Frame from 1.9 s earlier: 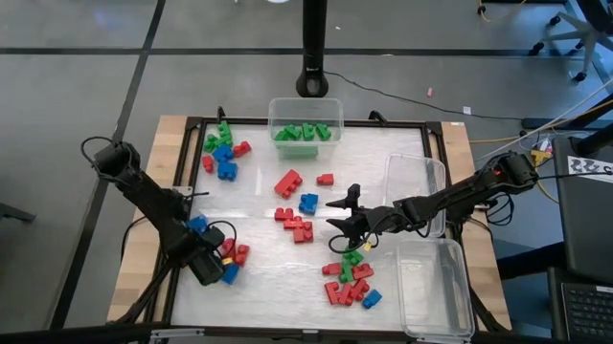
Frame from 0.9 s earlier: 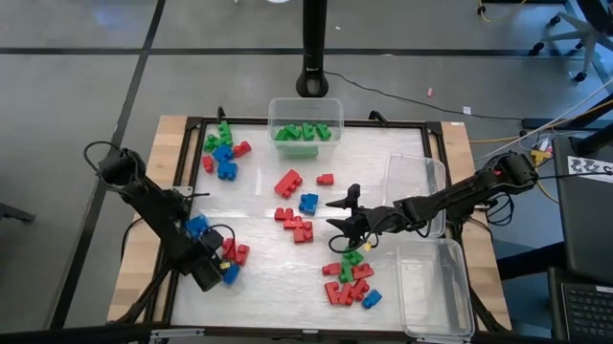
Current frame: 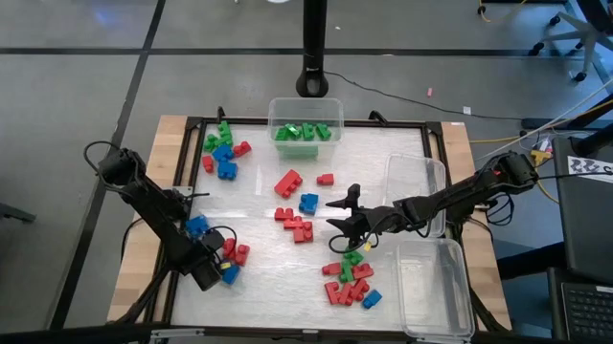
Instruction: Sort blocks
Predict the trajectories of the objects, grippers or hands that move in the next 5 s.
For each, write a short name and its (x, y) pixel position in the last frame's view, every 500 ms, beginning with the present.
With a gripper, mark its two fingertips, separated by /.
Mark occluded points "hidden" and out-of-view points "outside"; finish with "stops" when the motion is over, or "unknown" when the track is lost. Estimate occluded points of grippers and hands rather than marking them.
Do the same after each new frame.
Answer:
green block: hidden hidden hidden hidden (272, 196) (283, 169) (291, 143) (292, 131) stops
robot's left gripper: (207, 255)/(208, 256) (211, 259)/(211, 259) (231, 241)/(231, 242) (250, 216)/(250, 216) (275, 192)/(275, 192) (287, 156)/(288, 157) (297, 134)/(298, 135) (299, 127)/(299, 128) (290, 109)/(294, 114) (283, 120)/(289, 129) (277, 160)/(281, 171)

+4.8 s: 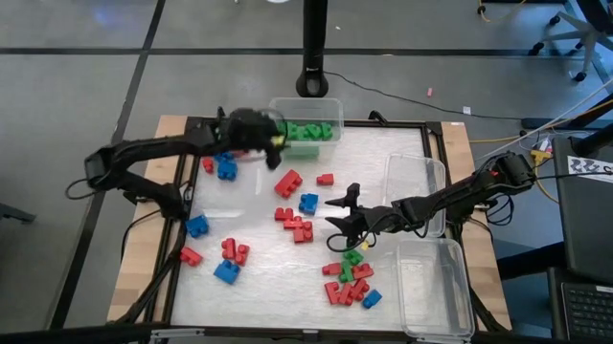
green block: (352, 256) (352, 256) (352, 256) hidden hidden hidden hidden hidden hidden (360, 230) (360, 230)
robot's left gripper: (285, 137)/(289, 147) (268, 193)/(270, 204) (264, 198)/(266, 209) stops
robot's right gripper: (326, 218)/(325, 203) (334, 234)/(330, 219) (353, 259)/(353, 244) (352, 258)/(353, 244) (350, 236)/(349, 228) (348, 223)/(348, 223) (347, 226)/(346, 220) (348, 237)/(348, 215) (350, 236)/(351, 216) (351, 230)/(350, 221) (349, 221)/(349, 220)

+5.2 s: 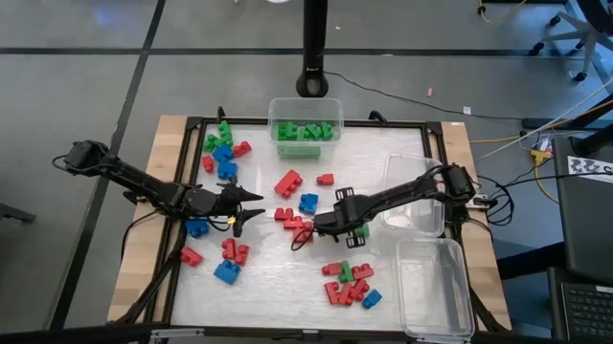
green block: (360, 230) (360, 230) (361, 230) (361, 230) hidden hidden hidden hidden hidden (312, 133) (312, 133)
robot's right gripper: (349, 216)/(349, 216) (365, 236)/(361, 217) (368, 233)/(364, 214) (368, 233)/(362, 214) (368, 230)/(362, 214) (354, 204)/(347, 187) (324, 141)/(322, 122) (319, 121)/(323, 100) (321, 148)/(320, 125) (330, 213)/(320, 191) (345, 267)/(335, 245)

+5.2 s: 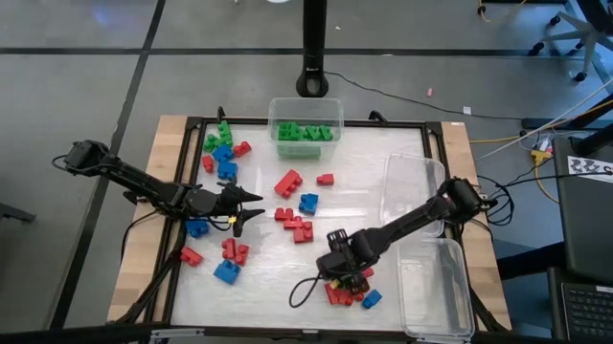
robot's right gripper: (345, 277)/(337, 255) (344, 263)/(336, 242) (340, 226)/(331, 207) (343, 227)/(338, 206) (339, 216)/(342, 196) (333, 211)/(339, 192) (336, 205)/(337, 195) (329, 202)/(329, 192) (317, 160)/(316, 150) (307, 117)/(308, 105) (311, 121)/(313, 102)

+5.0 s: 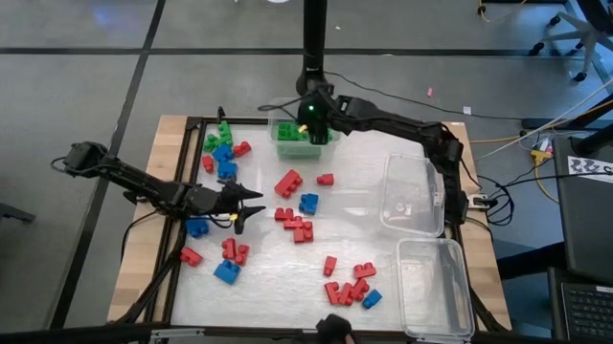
green block: (223, 140) hidden hidden hidden hidden (230, 156) (229, 155) (229, 154) hidden hidden hidden
small red block: (241, 149) (241, 149) (241, 149) (241, 149) (244, 152) (250, 155) stops
blue block: (222, 154) (222, 154) (222, 154) (222, 154) (222, 157) (221, 163) stops
robot's left gripper: (263, 195)/(266, 206) (250, 154)/(258, 162) (221, 125)/(230, 130) (218, 136)/(227, 141) (228, 142)/(235, 147) (237, 147)/(244, 154) (235, 148)/(239, 156) (234, 145)/(240, 158) (232, 151)/(234, 166) stops
robot's right gripper: (311, 121)/(313, 102) (321, 153)/(317, 132) (314, 178)/(310, 158) (312, 194)/(304, 175) (314, 211)/(304, 193) (314, 211)/(305, 194) (319, 214)/(309, 197) stops

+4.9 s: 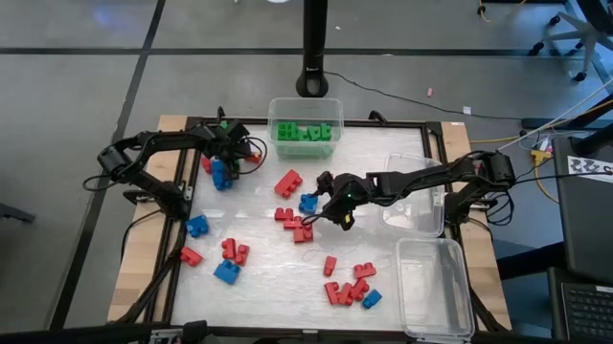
green block: hidden hidden hidden (273, 106) (283, 111) (295, 132) stops
robot's left gripper: (234, 155)/(236, 166) (232, 151)/(233, 160) (241, 128)/(243, 138) (260, 100)/(267, 110) (291, 104)/(297, 113) (283, 107)/(292, 120) (221, 102)/(235, 110) (215, 120)/(229, 124) (218, 125)/(231, 128) (218, 125)/(232, 126) (224, 129)/(237, 130)

